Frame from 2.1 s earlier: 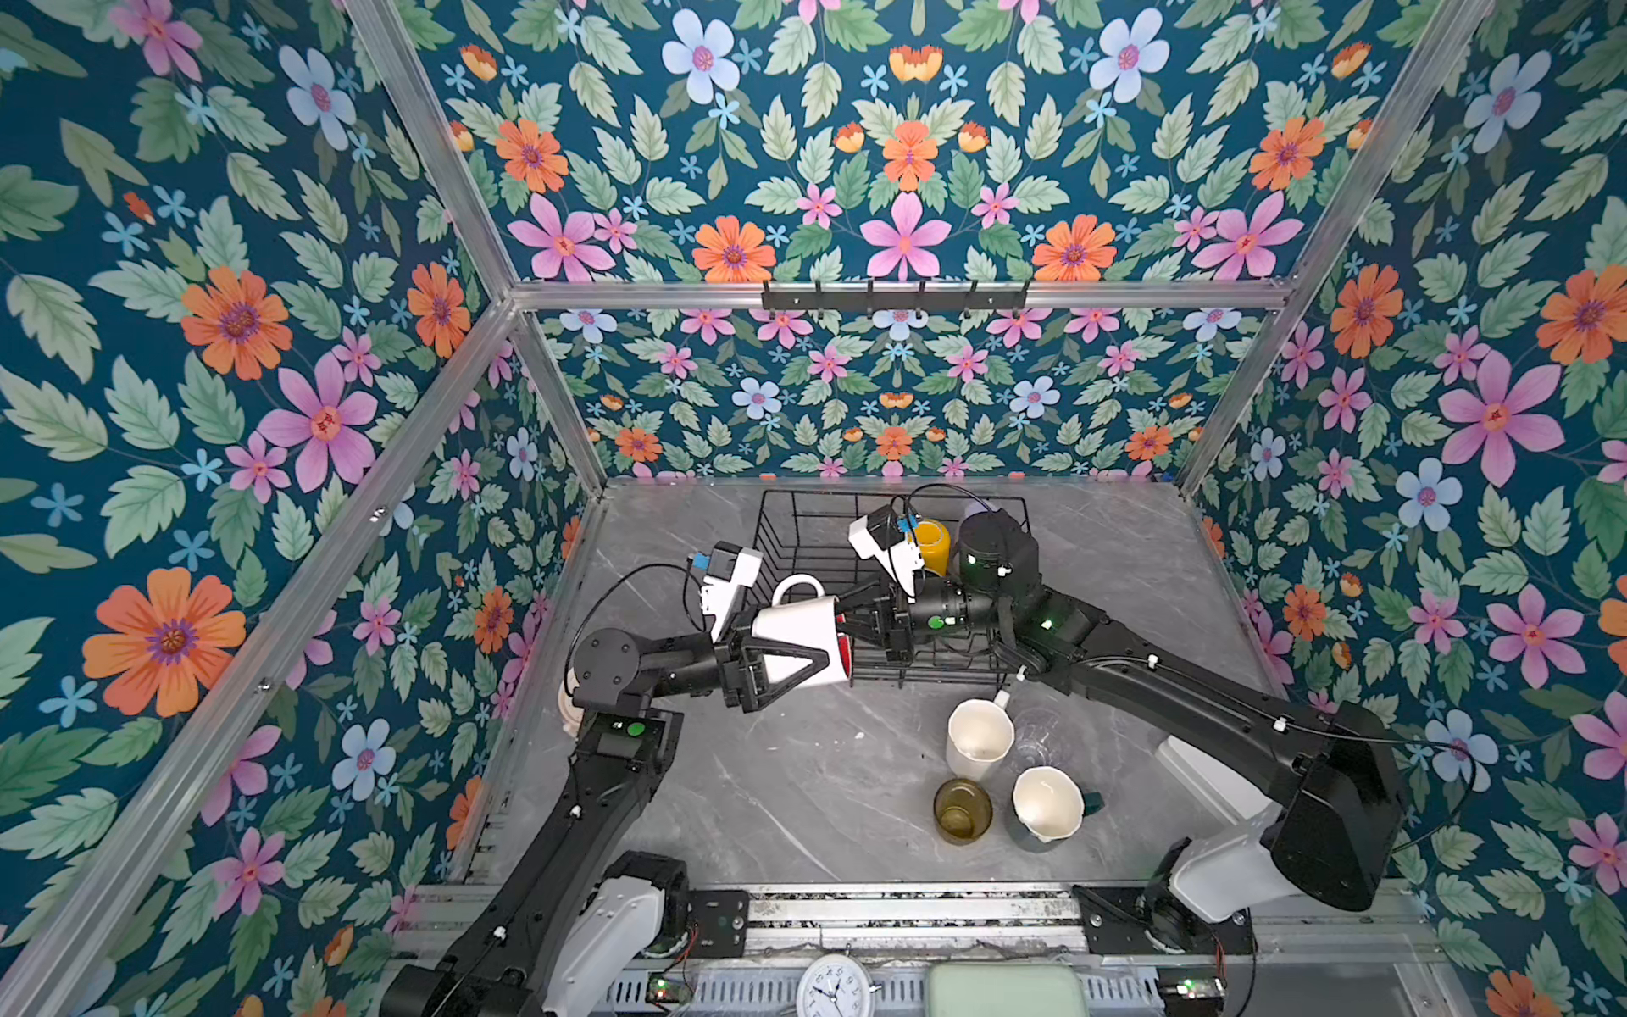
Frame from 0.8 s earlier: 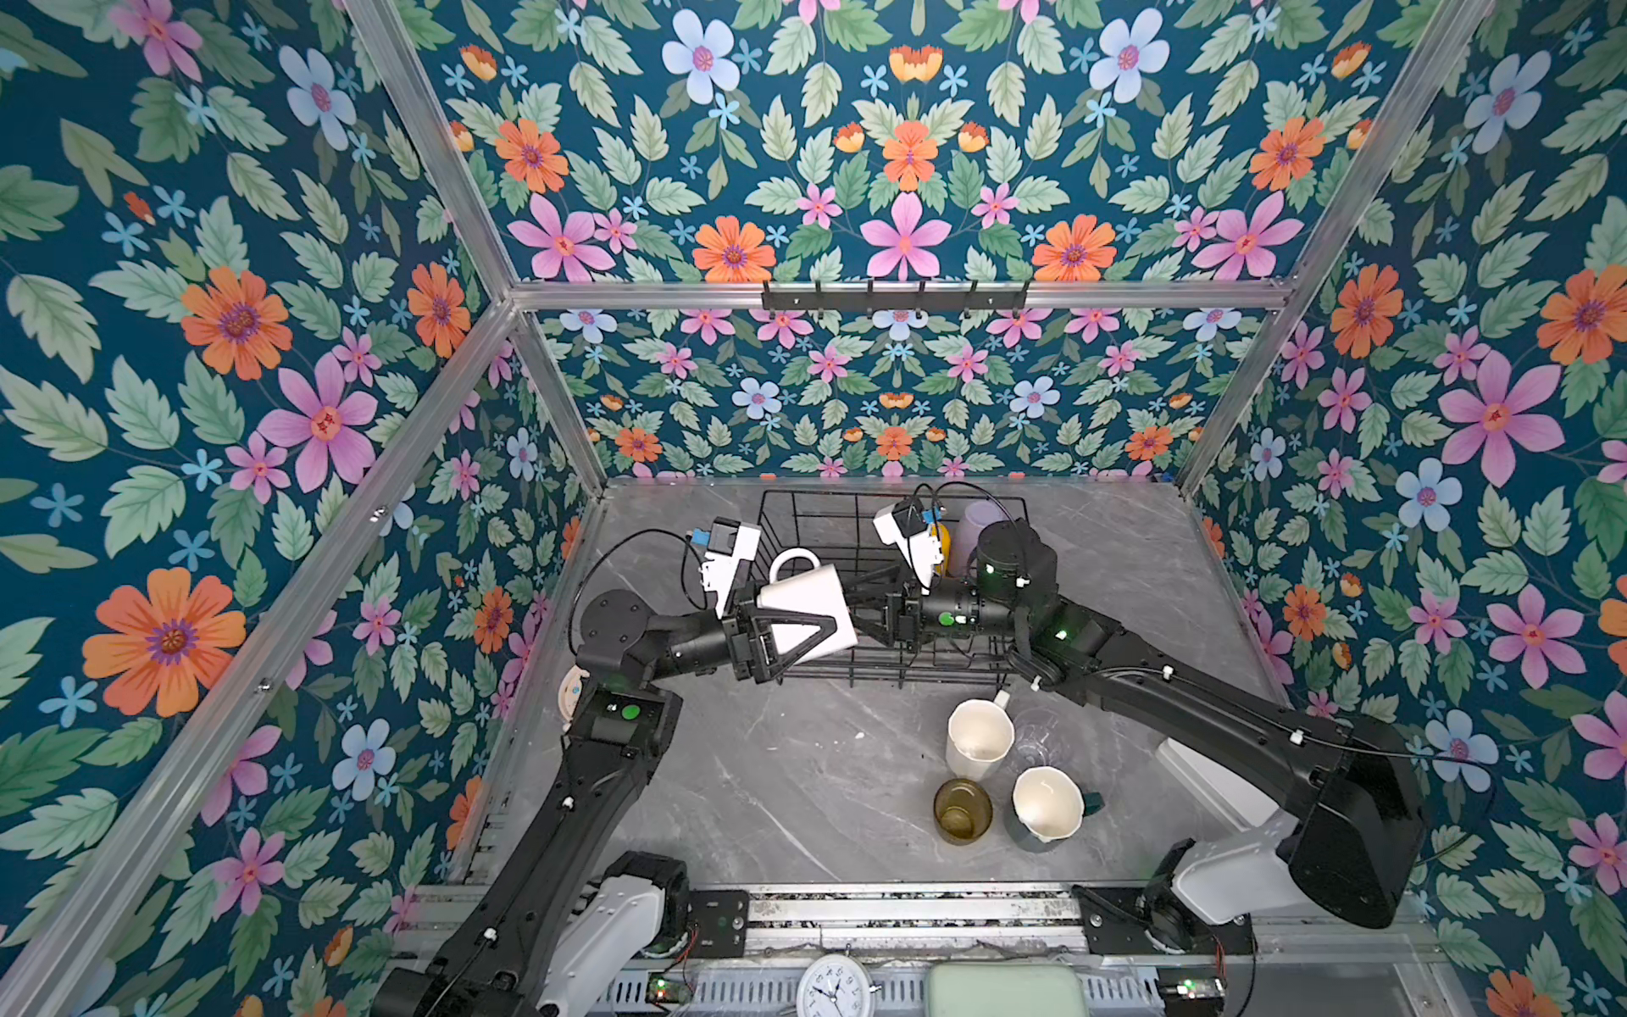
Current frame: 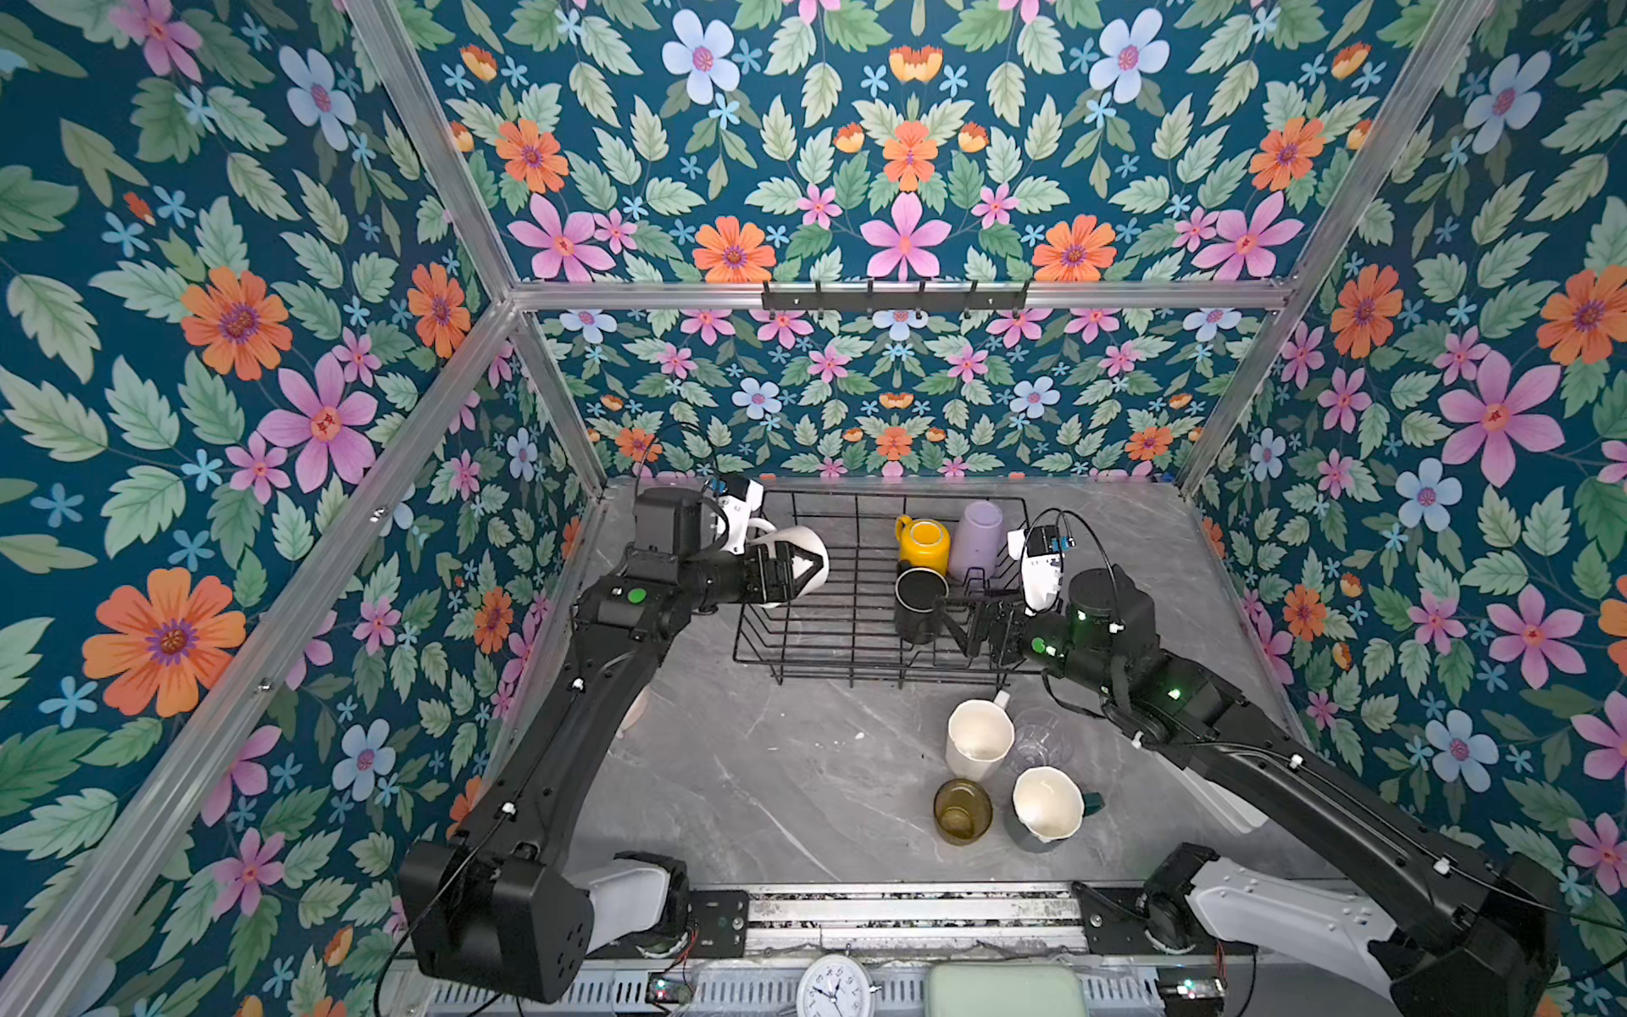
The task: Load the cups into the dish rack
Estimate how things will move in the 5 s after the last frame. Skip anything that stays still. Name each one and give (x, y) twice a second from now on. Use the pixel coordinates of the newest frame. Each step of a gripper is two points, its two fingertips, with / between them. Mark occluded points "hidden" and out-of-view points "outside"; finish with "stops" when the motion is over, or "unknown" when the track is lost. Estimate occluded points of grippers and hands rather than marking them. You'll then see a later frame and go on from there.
robot's left gripper: (778, 563)/(821, 561) (771, 554)/(820, 550) (778, 548)/(826, 546) (783, 555)/(830, 554) (787, 556)/(832, 555) (789, 555)/(834, 555) (788, 554)/(839, 553) (786, 545)/(839, 544) (776, 534)/(832, 532) (737, 519)/(802, 515) (714, 526)/(781, 520)
robot's right gripper: (937, 602)/(983, 595) (964, 624)/(1016, 622) (975, 646)/(1028, 645) (979, 657)/(1032, 656) (979, 659)/(1032, 659) (978, 661)/(1031, 661) (981, 662)/(1034, 663) (982, 664)/(1034, 665) (990, 670)/(1041, 671) (994, 710)/(1032, 708) (989, 716)/(1012, 714)

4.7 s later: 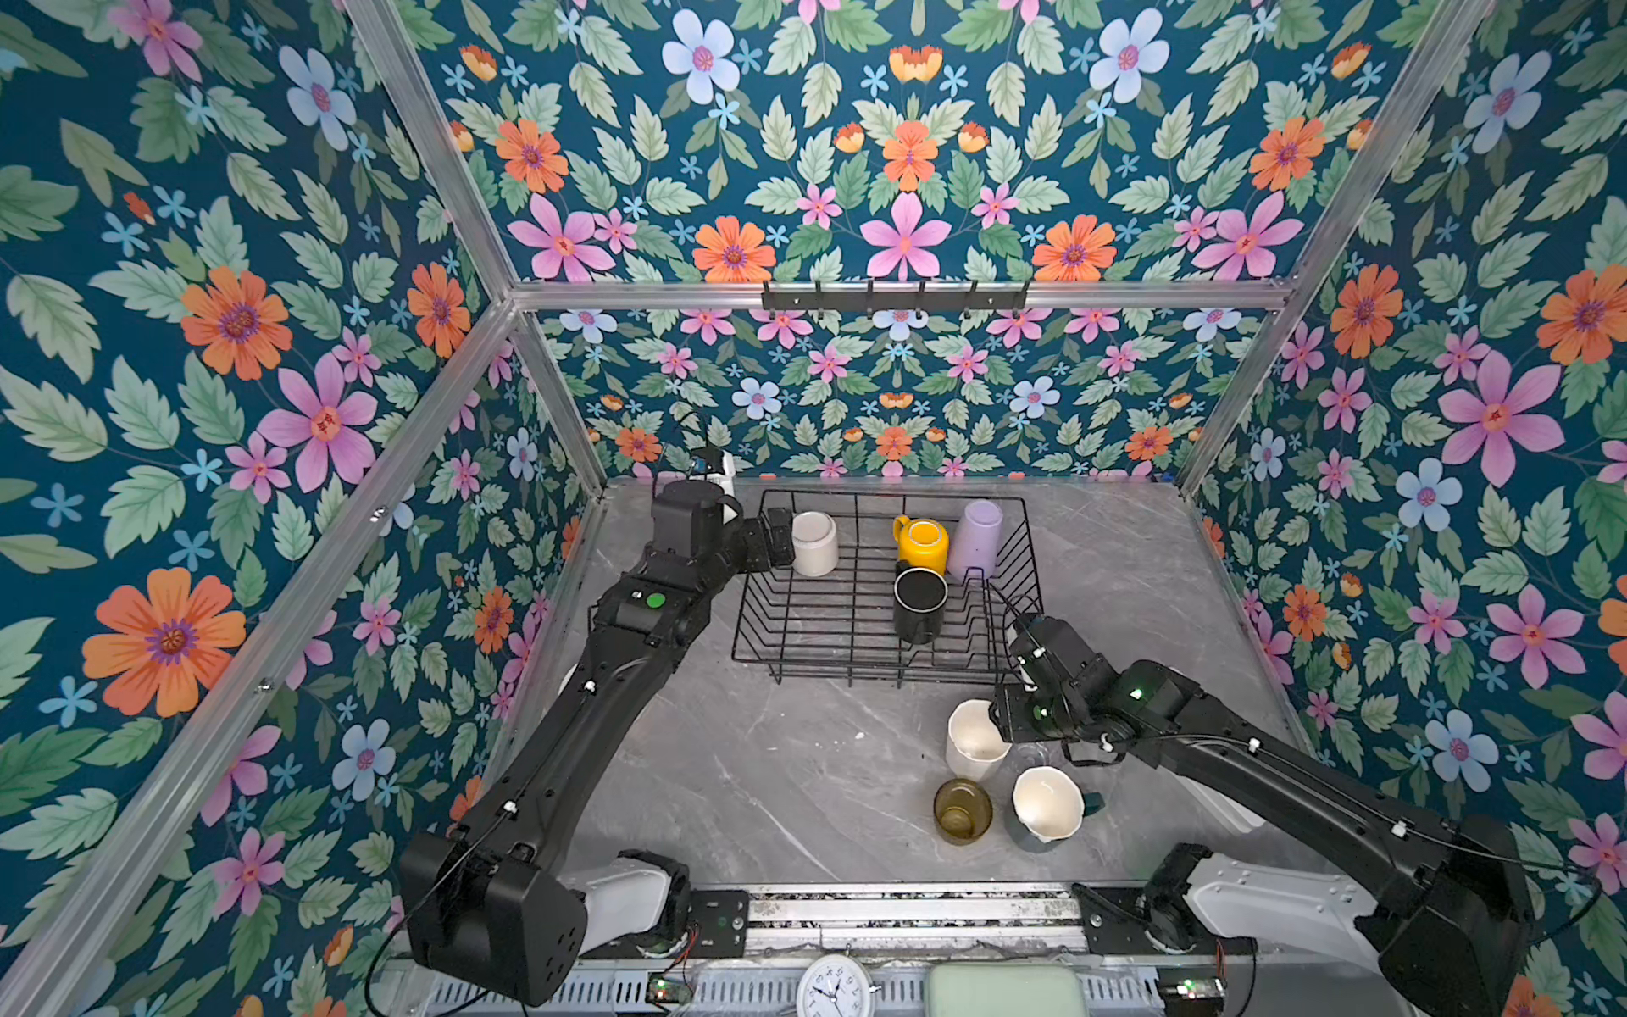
tall white mug: (979, 737) (979, 737) (966, 737) (948, 726) (933, 705) (920, 678) (908, 658) (895, 651) (882, 652) (858, 645) (837, 642)
robot's left gripper: (723, 521)/(790, 515) (709, 528)/(777, 521) (702, 530)/(772, 524) (691, 545)/(761, 536) (678, 556)/(748, 544) (745, 556)/(802, 564) (794, 570)/(835, 600) (825, 597)/(847, 636) (841, 610)/(849, 650) (851, 621)/(843, 659) (852, 624)/(834, 661)
robot's right gripper: (990, 715)/(1023, 713) (987, 720)/(1007, 718) (979, 725)/(991, 723) (969, 723)/(974, 722) (948, 707)/(953, 706) (938, 674)/(942, 674) (939, 641)/(942, 638) (921, 630)/(923, 626) (908, 631)/(909, 626) (885, 618)/(886, 613) (860, 617)/(860, 612)

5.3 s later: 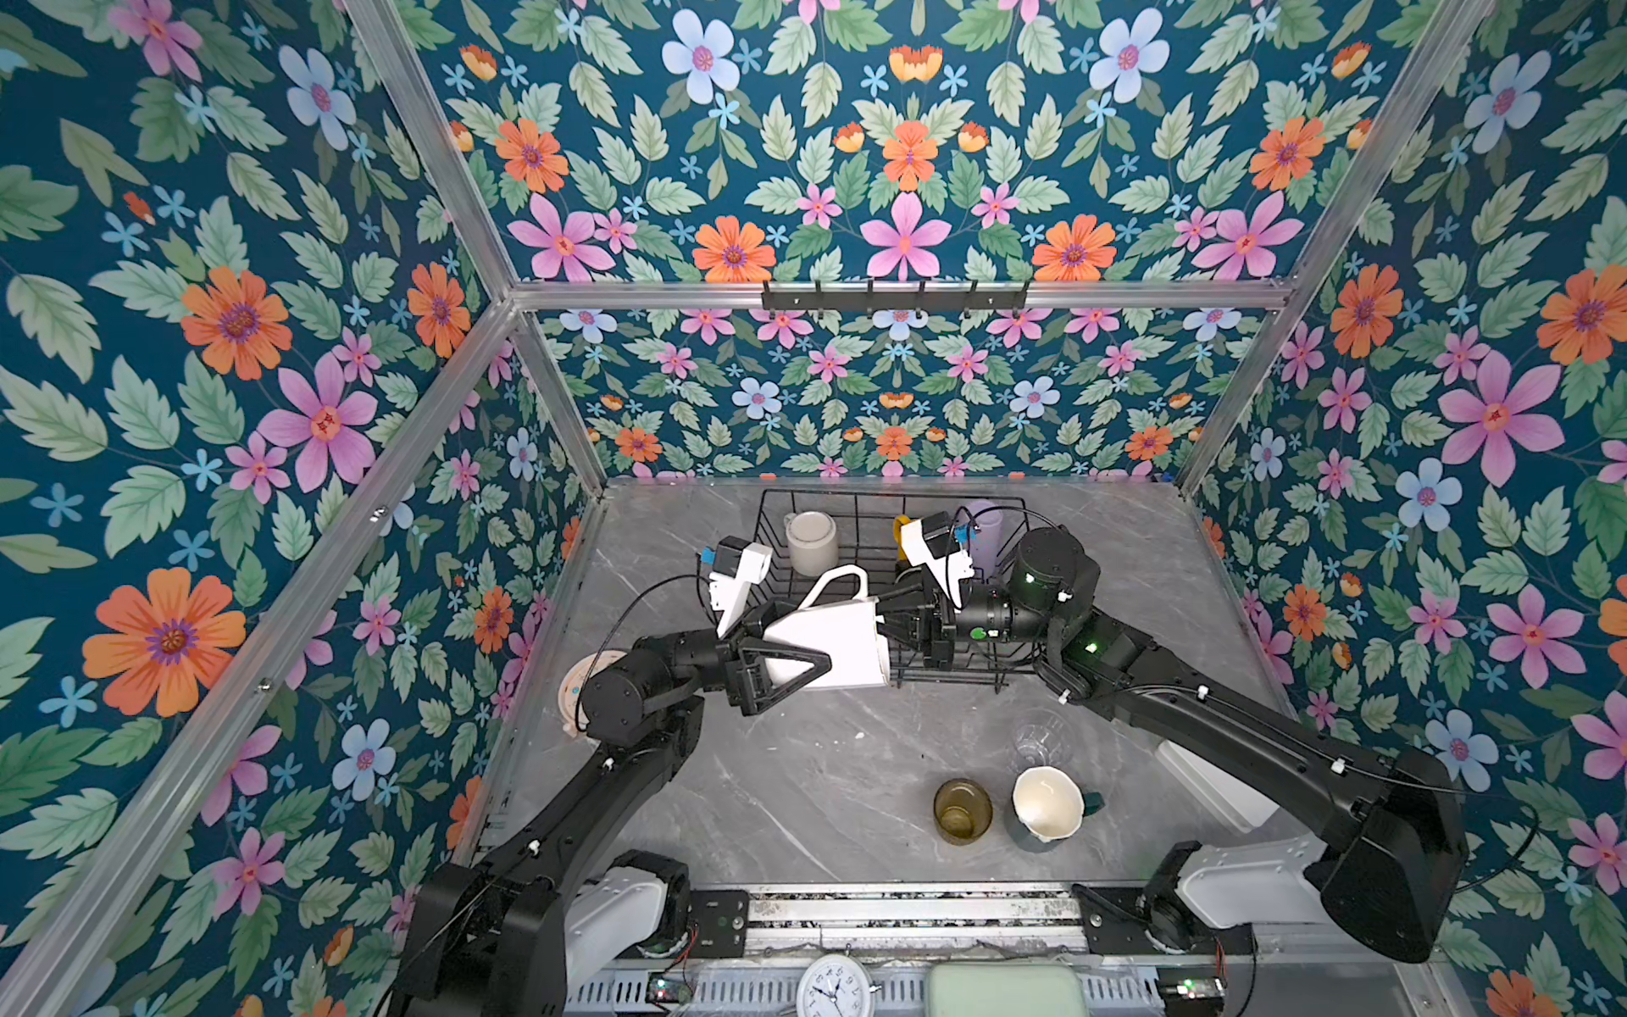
tall white mug: (829, 641) (826, 641) (826, 641) (828, 635) (831, 625) (841, 615) (834, 600) (832, 539) (831, 526) (820, 544) (804, 569)
robot's left gripper: (849, 625)/(831, 663) (849, 624)/(829, 662) (848, 626)/(829, 663) (846, 627)/(832, 652) (850, 616)/(835, 639) (857, 602)/(845, 620) (846, 586)/(835, 605) (829, 523)/(843, 534) (809, 522)/(846, 520) (805, 536)/(852, 541) (782, 575)/(829, 586)
robot's right gripper: (851, 611)/(852, 606) (849, 607)/(849, 602) (848, 607)/(849, 602) (846, 604)/(846, 599) (847, 597)/(848, 592) (854, 590)/(861, 578) (870, 590)/(895, 564) (939, 600)/(993, 583) (958, 607)/(1017, 599) (972, 622)/(1032, 615) (974, 631)/(1035, 624)

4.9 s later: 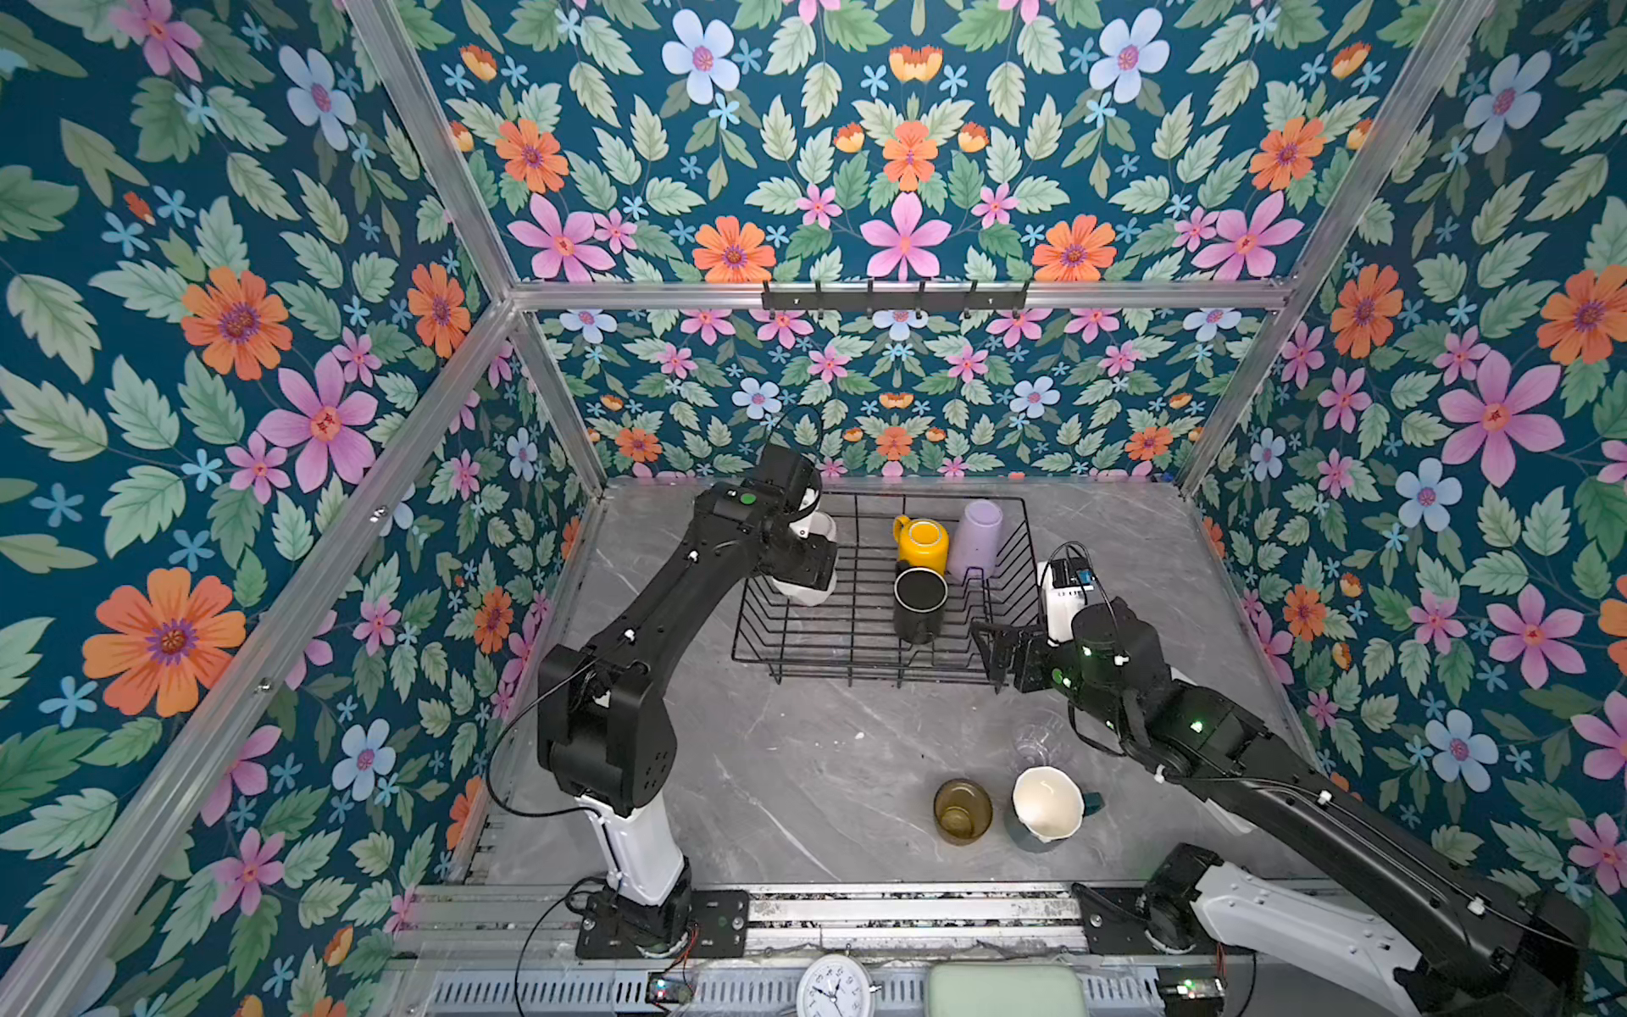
tall white mug: (806, 564) (798, 588) (797, 597) stops
amber glass tumbler: (961, 811) (961, 811) (961, 811) (961, 811) (961, 811) (961, 811) hidden hidden hidden hidden (983, 686)
robot's left gripper: (784, 566)/(831, 576) (775, 590)/(821, 603) (776, 600)/(821, 613) (772, 598)/(821, 612) (770, 584)/(826, 600) (740, 543)/(806, 553) (689, 547)/(763, 545) (667, 552)/(744, 545) (651, 565)/(727, 551) (690, 570)/(760, 565) (805, 581)/(849, 618)
robot's right gripper: (973, 628)/(1034, 622) (977, 637)/(1038, 631) (976, 640)/(1037, 635) (976, 641)/(1036, 637) (975, 644)/(1034, 639) (947, 717)/(997, 702) (928, 799)/(969, 786) (925, 825)/(949, 820) (927, 819)/(931, 818) (955, 753)/(959, 753) (975, 679)/(977, 680)

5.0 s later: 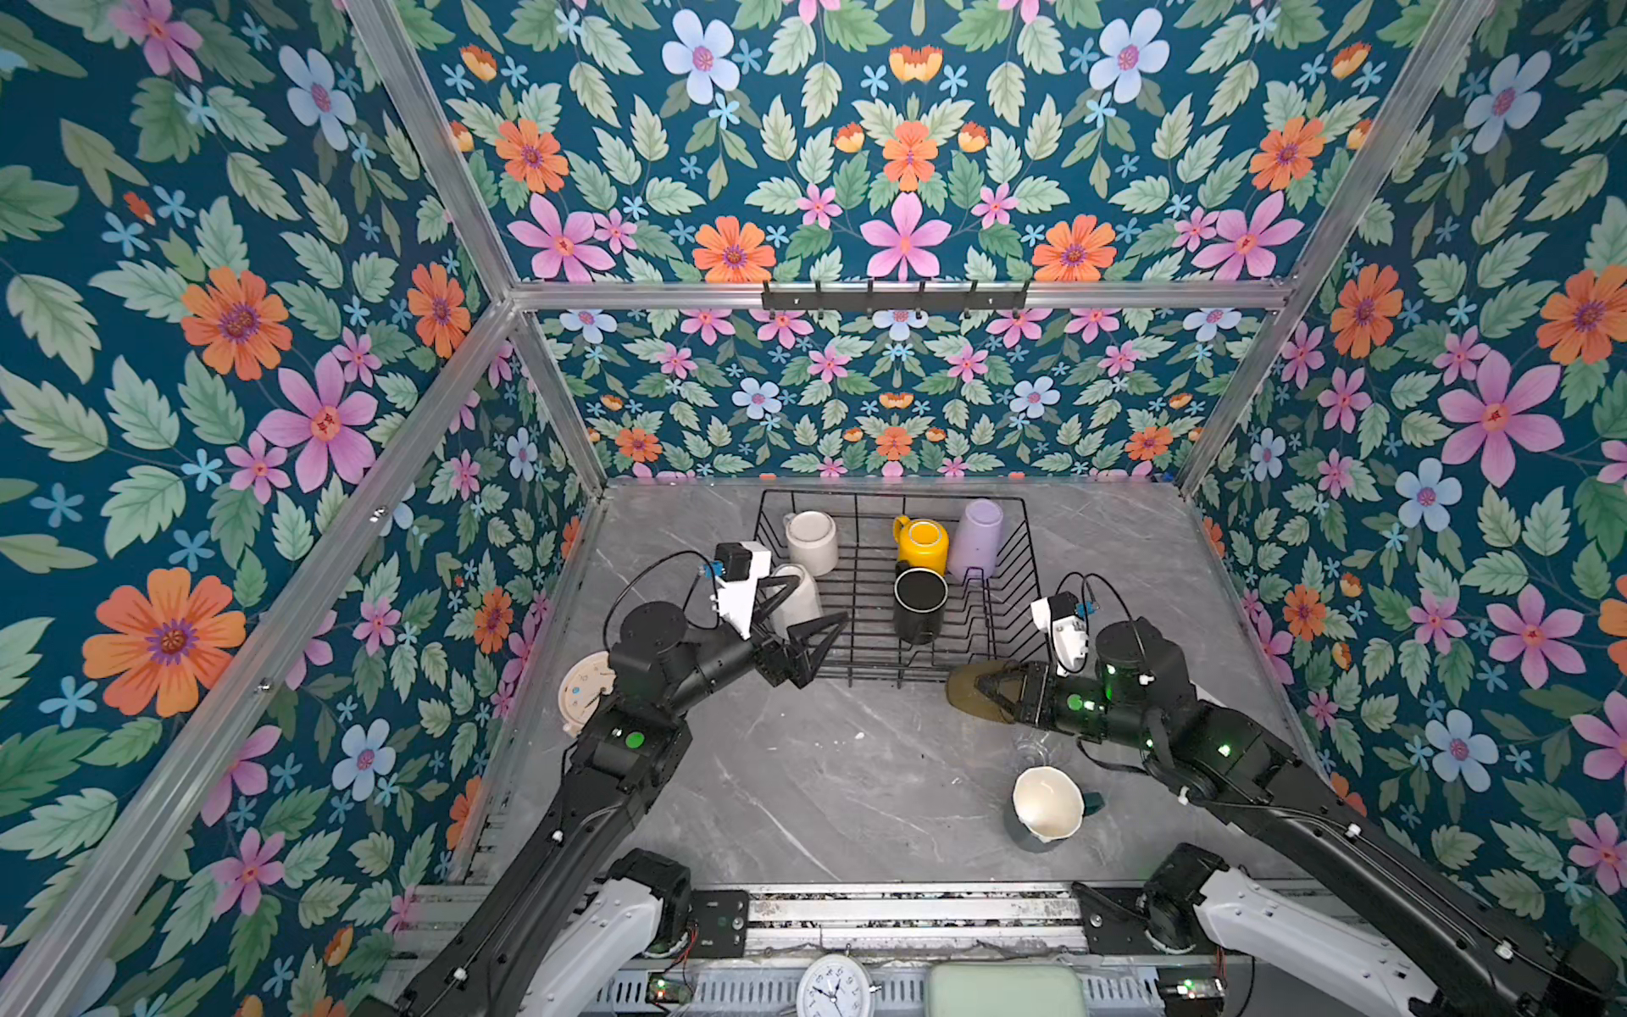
amber glass tumbler: (986, 689) (943, 641) (914, 635) (889, 635) (873, 633) (861, 633) (859, 633) (857, 633) (853, 592) (843, 534) (855, 533)
robot's left gripper: (799, 579)/(845, 615) (845, 614)/(865, 664) (847, 615)/(865, 667) (848, 609)/(867, 659) (853, 611)/(868, 664) (857, 615)/(867, 665) (861, 621)/(867, 655) (859, 621)/(865, 655) (848, 586)/(865, 618) (826, 525)/(859, 537) (843, 530)/(880, 538)
robot's right gripper: (976, 683)/(978, 684) (942, 632)/(943, 633) (923, 616)/(922, 616) (899, 628)/(898, 629) (882, 624)/(881, 625) (874, 621)/(873, 622) (872, 622)/(871, 623) (878, 621)/(876, 623) (955, 604)/(958, 611) (996, 633)/(1032, 641) (1005, 650)/(1052, 653)

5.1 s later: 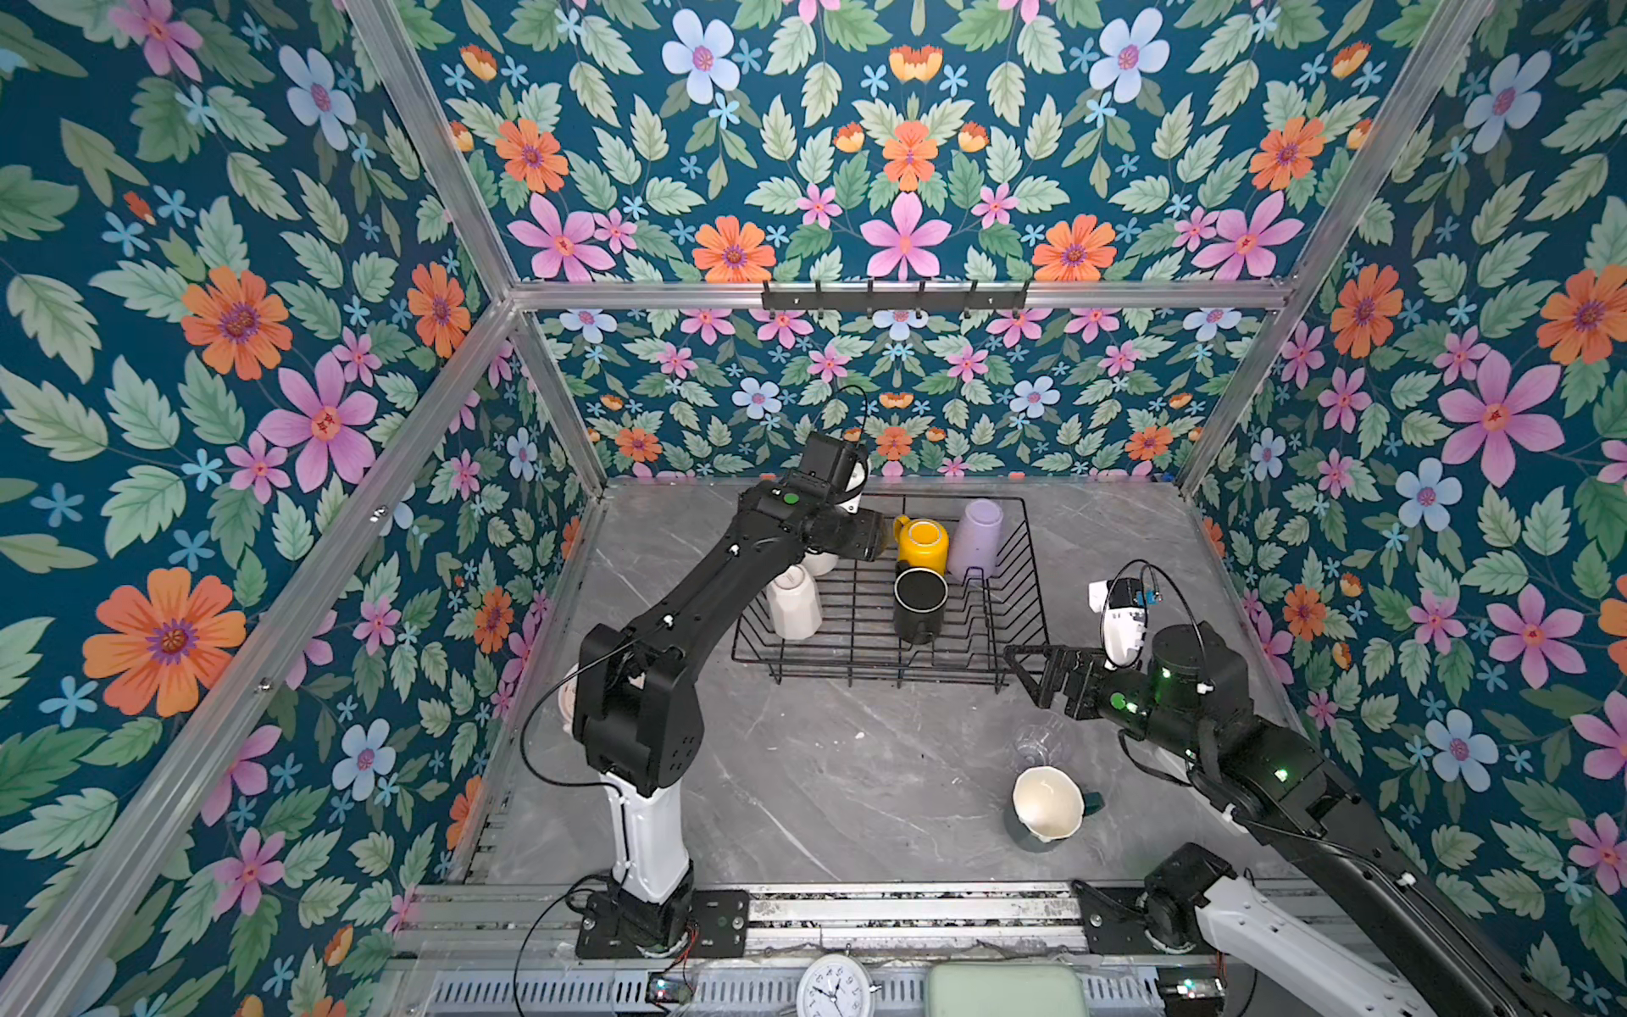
green mug with cream interior: (1047, 809) (1047, 809) (1047, 809) (1047, 809) (1047, 809) (1047, 809) (1047, 809) (1040, 809) (1023, 803) (999, 795) (979, 783)
robot's left gripper: (842, 531)/(879, 538) (848, 539)/(883, 547) (844, 553)/(879, 562) (842, 554)/(884, 564) (838, 544)/(889, 555) (805, 511)/(866, 518) (739, 517)/(809, 516) (699, 528)/(773, 522) (695, 532)/(769, 525) (671, 552)/(746, 538) (699, 556)/(770, 555)
robot's right gripper: (1005, 652)/(1052, 654) (1003, 658)/(1051, 659) (1005, 665)/(1052, 667) (1009, 667)/(1055, 670) (1015, 666)/(1062, 671) (1013, 719)/(1058, 717) (1009, 787)/(1046, 783) (1003, 806)/(1034, 806) (999, 810)/(1013, 810) (978, 801)/(984, 800) (961, 767)/(965, 766)

